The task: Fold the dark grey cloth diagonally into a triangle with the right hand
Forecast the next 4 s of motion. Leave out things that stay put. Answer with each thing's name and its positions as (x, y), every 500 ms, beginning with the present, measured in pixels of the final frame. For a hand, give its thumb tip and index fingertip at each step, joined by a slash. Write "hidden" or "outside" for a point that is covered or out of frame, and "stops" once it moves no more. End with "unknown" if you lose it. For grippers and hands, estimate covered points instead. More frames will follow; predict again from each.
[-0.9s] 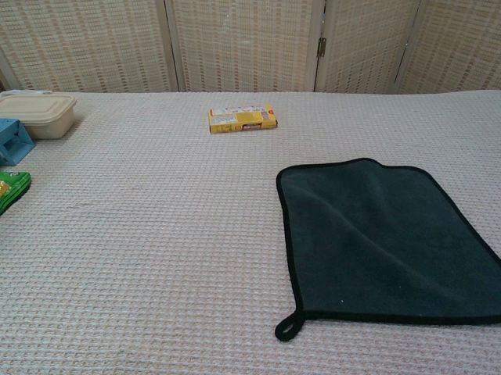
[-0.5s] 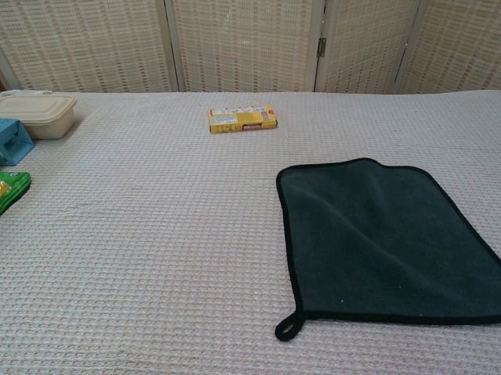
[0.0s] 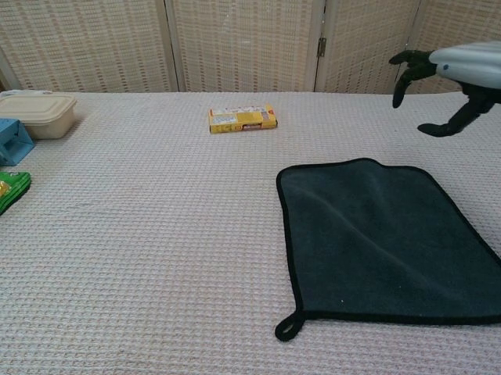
dark grey cloth with yellow underside: (387, 244) (387, 244) (387, 244) (387, 244) (387, 244) (390, 246) (400, 254) (414, 262) (422, 265)
right robot hand: (420, 127)/(395, 105) (324, 149)/(311, 138) (309, 169)/(293, 158) (301, 178)/(284, 168) (299, 180)/(287, 171) (327, 181)/(318, 173) (405, 220)/(396, 209) (478, 266)/(471, 255) (499, 288)/(496, 277)

